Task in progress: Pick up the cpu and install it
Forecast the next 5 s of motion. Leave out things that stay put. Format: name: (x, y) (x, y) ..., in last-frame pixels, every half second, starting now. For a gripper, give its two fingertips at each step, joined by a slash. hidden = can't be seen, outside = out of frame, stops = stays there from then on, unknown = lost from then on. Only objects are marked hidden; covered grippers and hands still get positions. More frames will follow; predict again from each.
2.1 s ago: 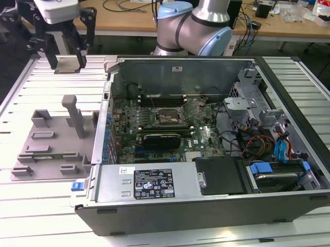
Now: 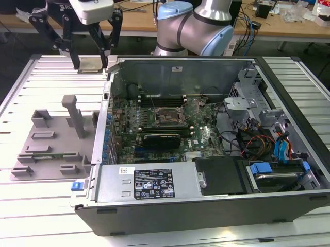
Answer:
square silver CPU: (91, 65) (98, 65) (106, 65) (114, 65) (121, 64) (129, 64) (136, 65) (143, 65) (150, 65) (156, 65) (163, 66)
gripper: (106, 69)/(83, 70) (110, 69)/(87, 70) (119, 69)/(96, 70) (128, 69)/(105, 70) (136, 69)/(113, 70) (143, 69)/(121, 70) (149, 69)/(126, 70) (156, 69)/(134, 70) (161, 69)/(139, 70) (169, 69)/(147, 70) (175, 69)/(153, 70)

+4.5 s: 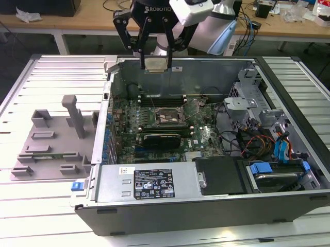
square silver CPU: (156, 65) (163, 66) (169, 69) (171, 73) (173, 78) (175, 80) (175, 81) (175, 82) (175, 83) (174, 85) (173, 89)
gripper: (169, 69)/(147, 70) (175, 69)/(153, 70) (180, 76)/(159, 77) (183, 80)/(162, 81) (184, 82)/(164, 83) (184, 83)/(164, 84) (184, 84)/(165, 85) (184, 85)/(165, 85) (183, 85)/(165, 86) (182, 87)/(164, 88) (181, 91)/(164, 92)

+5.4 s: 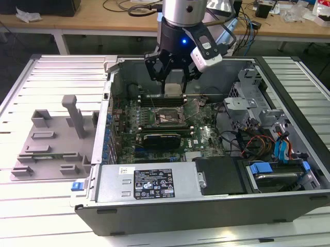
square silver CPU: (173, 91) (173, 93) (172, 96) (171, 98) stops
gripper: (181, 93)/(164, 94) (181, 95)/(163, 96) (180, 98)/(163, 98) (179, 99)/(163, 100) (179, 99)/(163, 100) (179, 99)/(163, 100) (179, 99)/(163, 100) (179, 99)/(163, 100) (180, 100)/(163, 99) stops

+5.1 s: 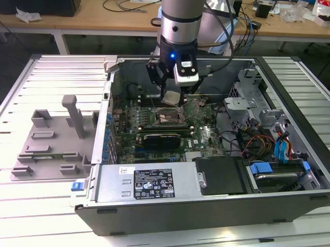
gripper: (180, 102)/(165, 97) (180, 102)/(165, 97) (180, 103)/(166, 97) (180, 104)/(167, 96) (180, 104)/(168, 96) (179, 105)/(169, 96) (179, 105)/(169, 96) (179, 106)/(170, 96) (178, 106)/(171, 96) stops

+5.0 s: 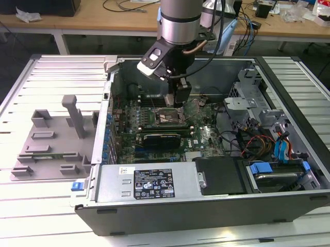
square silver CPU: (173, 99) (173, 101) (172, 103) (172, 104) (172, 106) (172, 107) (172, 108) (171, 109) (171, 109) stops
gripper: (177, 107)/(172, 96) (177, 107)/(172, 96) (177, 109)/(172, 98) (176, 112)/(172, 101) (175, 114)/(172, 103) (174, 116)/(171, 105) (174, 116)/(171, 105) (173, 117)/(171, 105) (173, 117)/(170, 106) (171, 118)/(169, 107) (171, 119)/(169, 108)

